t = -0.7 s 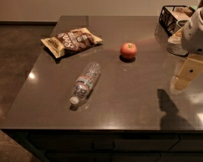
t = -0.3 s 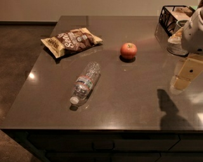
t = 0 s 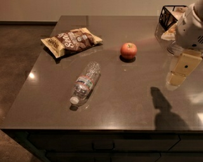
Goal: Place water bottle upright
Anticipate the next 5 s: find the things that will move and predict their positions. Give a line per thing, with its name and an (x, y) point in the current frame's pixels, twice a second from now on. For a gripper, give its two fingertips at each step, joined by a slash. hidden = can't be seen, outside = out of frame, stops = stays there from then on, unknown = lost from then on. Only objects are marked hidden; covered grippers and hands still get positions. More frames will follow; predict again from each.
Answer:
clear plastic water bottle: (86, 82) (86, 82) (86, 82) (86, 82) (86, 82) (86, 82) (86, 82) (87, 83) (85, 82) (82, 77) (78, 69)
robot gripper: (170, 89)/(162, 38) (151, 81)/(133, 32) (132, 78)/(106, 33) (118, 82)/(89, 42) (109, 87)/(74, 54) (104, 92)/(64, 66) (102, 95)/(66, 73) (98, 95)/(72, 81) (90, 93)/(74, 83) (83, 87)/(72, 78) (78, 78)/(70, 68)

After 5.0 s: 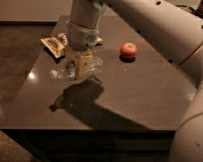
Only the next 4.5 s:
clear plastic water bottle: (78, 69) (75, 64) (75, 60) (78, 57) (81, 58) (82, 58) (82, 59) (82, 61) (82, 63) (83, 64)
robot gripper: (78, 78)/(70, 68) (73, 71)/(67, 60) (71, 67)/(67, 55) (71, 64)/(68, 52) (74, 63)/(72, 51) (75, 62)/(74, 51) (75, 63)/(74, 52) (76, 65)/(75, 54) (77, 68)/(76, 56) (77, 68)/(77, 57)

